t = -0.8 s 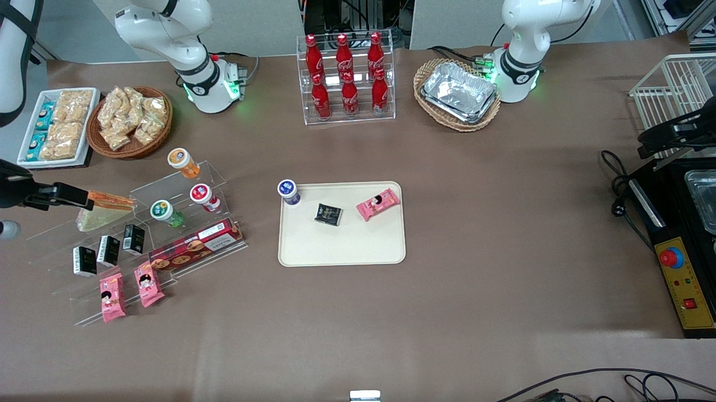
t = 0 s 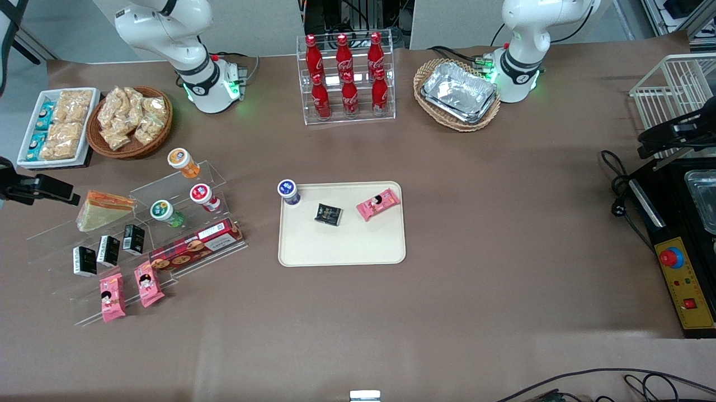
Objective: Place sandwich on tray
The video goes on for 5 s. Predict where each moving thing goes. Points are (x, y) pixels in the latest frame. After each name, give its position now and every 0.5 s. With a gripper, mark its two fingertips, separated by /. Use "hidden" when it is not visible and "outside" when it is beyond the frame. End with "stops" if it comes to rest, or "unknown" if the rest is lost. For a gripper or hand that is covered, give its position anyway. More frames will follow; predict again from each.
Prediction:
wrapped triangular sandwich: (104, 209) (104, 209) (104, 209) (104, 209) (104, 209) (104, 209) (104, 209) (100, 210) (89, 211) (87, 208) (168, 213)
gripper: (37, 201)/(78, 202) (23, 182)/(60, 190) (30, 168)/(55, 193) (43, 176)/(59, 205) (61, 186)/(72, 213) (80, 193)/(89, 219) (93, 194)/(102, 219) (96, 204)/(101, 214) (77, 203)/(82, 211) (71, 198)/(83, 198) (156, 204)/(168, 195)

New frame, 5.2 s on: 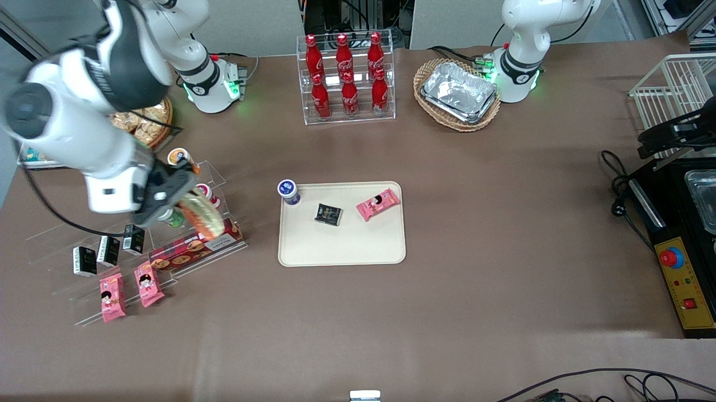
wrapped triangular sandwich: (201, 214) (258, 219) (288, 224) (315, 229) (324, 242) (325, 247) stops
gripper: (184, 206)/(196, 195) (238, 216)/(243, 202) (276, 218)/(278, 205) (309, 227)/(310, 215) (315, 244)/(315, 232) (316, 252)/(317, 236) (319, 261)/(321, 232) (270, 272)/(285, 240) (157, 246)/(187, 217) (62, 206)/(96, 188) (36, 163)/(75, 162)

